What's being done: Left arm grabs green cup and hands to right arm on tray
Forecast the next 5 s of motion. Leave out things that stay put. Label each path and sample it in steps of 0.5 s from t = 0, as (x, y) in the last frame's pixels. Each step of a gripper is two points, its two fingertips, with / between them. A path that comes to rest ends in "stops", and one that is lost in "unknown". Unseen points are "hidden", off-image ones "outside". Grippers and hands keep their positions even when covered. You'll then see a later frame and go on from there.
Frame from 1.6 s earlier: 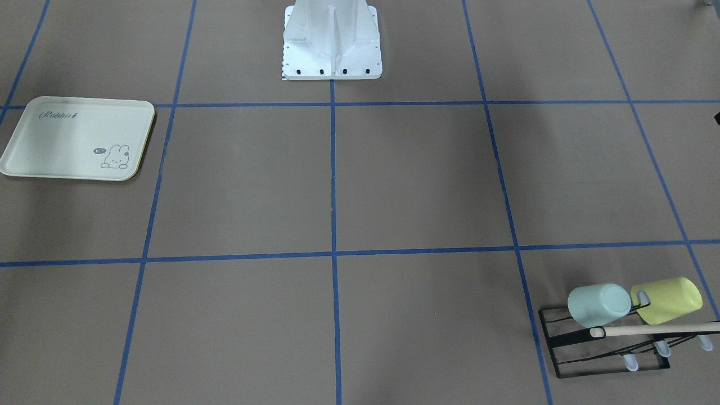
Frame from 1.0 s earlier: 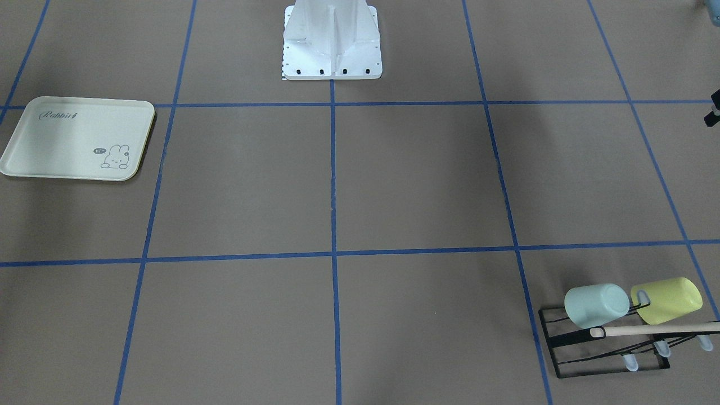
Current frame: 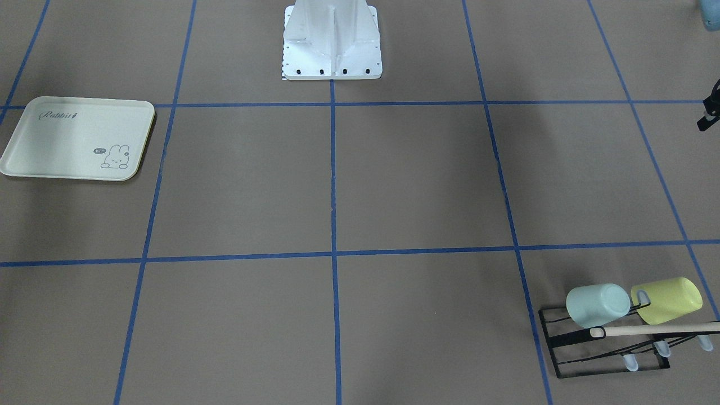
robot's left gripper: outside/(701, 129) outside/(691, 145) (688, 187)/(642, 183) (641, 245)/(595, 243) (627, 268)/(581, 267) (625, 287)/(579, 286) (628, 294)/(583, 293) (629, 301)/(587, 299) (626, 304)/(589, 302) (629, 307)/(593, 305) (643, 306)/(605, 304)

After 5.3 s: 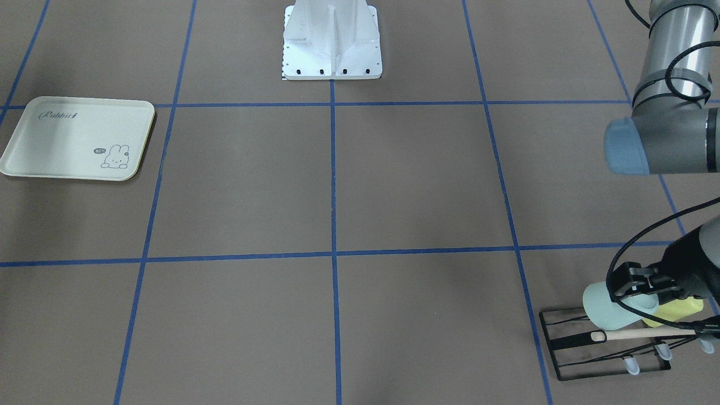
pale green cup: (620, 304) (580, 259) (539, 212) (471, 155) (431, 124) (400, 104) (376, 77) (357, 44) (335, 19) (305, 12) (276, 6)
robot's left gripper: (653, 299)/(614, 297) (645, 268)/(603, 264) (575, 205)/(539, 201) (503, 140)/(471, 132) (467, 117)/(439, 106) (439, 100)/(415, 86) (396, 73)/(378, 49) (374, 41)/(367, 13) (344, 9)/outside outside outside
robot's right gripper: outside outside outside outside (31, 145)/outside (95, 127)/(70, 147) (139, 101)/(118, 125) (193, 68)/(182, 99) (216, 21)/(219, 63) (228, 0)/(238, 46) outside/(240, 38)

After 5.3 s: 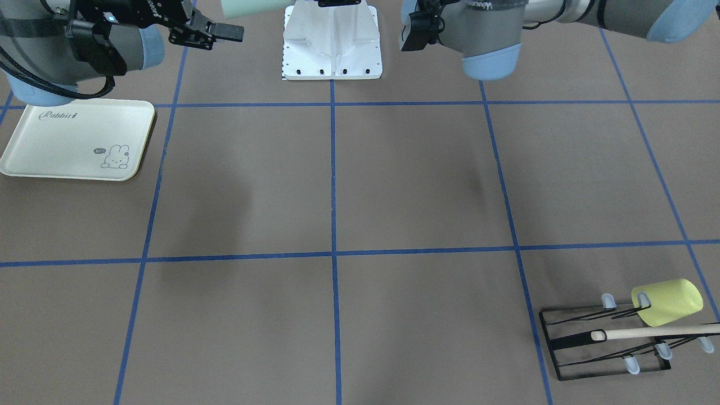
pale green cup: (257, 1) (246, 2) (236, 2) (232, 2) (213, 14) (161, 51) (101, 99) (40, 148) (35, 147) (37, 138) (41, 130)
robot's left gripper: outside outside outside (275, 3)/outside (325, 31)/outside (376, 89)/(362, 59) (382, 105)/(364, 81) (382, 107)/(364, 83) (384, 109)/(366, 86) (387, 114)/(368, 94) (386, 114)/(367, 95)
robot's right gripper: outside/(241, 34) outside/(243, 30) (243, 3)/(245, 12) (243, 5)/(243, 8) (222, 20)/(223, 23) (159, 72)/(160, 73) (72, 116)/(72, 116) (33, 154)/(33, 154) (22, 166)/(21, 166) (22, 156)/(20, 156) (31, 135)/(29, 135)

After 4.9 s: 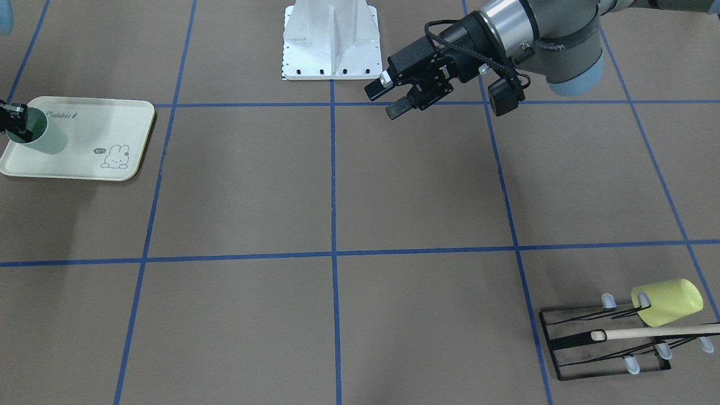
pale green cup: (39, 130) (51, 126) (61, 123) (66, 129) stops
robot's left gripper: (386, 115)/(367, 95) (387, 118)/(367, 100) (391, 125)/(369, 108) (390, 127)/(368, 110) (389, 125)/(367, 108) (408, 130)/(385, 114) (510, 164)/(480, 148) (651, 180)/(607, 169) (717, 156)/(668, 149) outside/(686, 106) outside/(692, 90)
robot's right gripper: (29, 137)/(27, 137) (47, 130)/(45, 130) (53, 129)/(51, 129) (57, 136)/(53, 136) (63, 132)/(44, 135) (24, 113)/outside outside outside outside outside outside

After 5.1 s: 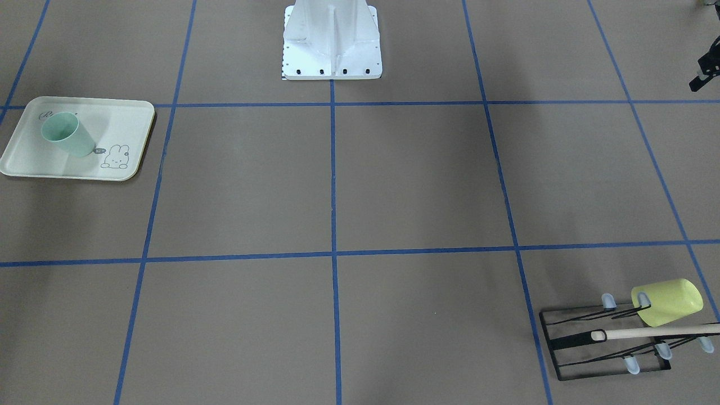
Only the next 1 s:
robot's left gripper: outside/(693, 90) outside/(698, 90) outside/(712, 99)

